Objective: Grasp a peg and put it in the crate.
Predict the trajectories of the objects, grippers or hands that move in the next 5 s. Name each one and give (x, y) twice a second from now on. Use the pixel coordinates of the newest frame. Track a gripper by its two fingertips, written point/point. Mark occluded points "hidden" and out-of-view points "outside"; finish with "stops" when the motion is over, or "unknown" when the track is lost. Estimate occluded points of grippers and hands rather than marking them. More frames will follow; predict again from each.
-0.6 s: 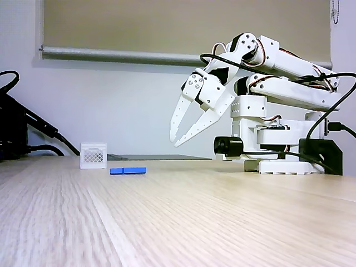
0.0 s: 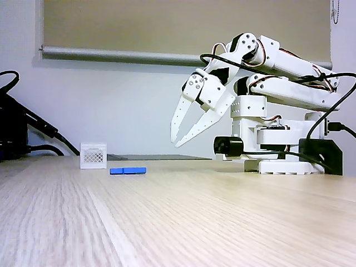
blue clothes peg: (128, 171) (128, 171) (128, 171) (128, 171) (128, 171) (125, 168) (112, 157) (99, 145) (87, 135) (80, 132) (82, 134)
gripper: (175, 143)/(175, 143) (184, 159)/(184, 159) (150, 149)/(150, 149) (144, 156)/(144, 156) (126, 158)/(131, 160) (124, 163)/(128, 165) (128, 169)/(131, 171) (130, 170)/(131, 170) (88, 131)/(88, 132) (87, 136)/(85, 136) (89, 137)/(87, 137)

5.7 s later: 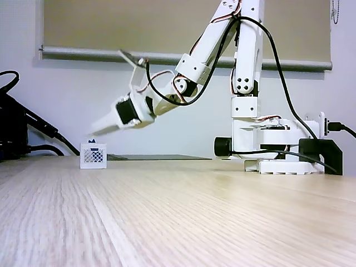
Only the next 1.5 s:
gripper: (95, 133)/(89, 133) (87, 93)/(87, 93) (154, 107)/(154, 107) (168, 142)/(168, 142)

